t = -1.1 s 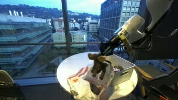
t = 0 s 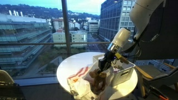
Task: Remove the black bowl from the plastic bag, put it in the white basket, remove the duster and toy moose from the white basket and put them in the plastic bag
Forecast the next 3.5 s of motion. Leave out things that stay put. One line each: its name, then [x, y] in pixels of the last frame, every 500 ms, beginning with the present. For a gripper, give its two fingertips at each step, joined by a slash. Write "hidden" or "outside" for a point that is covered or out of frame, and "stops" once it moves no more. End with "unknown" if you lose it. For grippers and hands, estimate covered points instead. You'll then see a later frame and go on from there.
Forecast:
gripper: [99, 74]/[99, 74] [100, 79]/[99, 79] [95, 76]/[95, 76] [98, 75]/[94, 76] [104, 71]/[96, 71] [106, 65]/[99, 67] [107, 60]/[100, 63] [107, 59]/[100, 62]

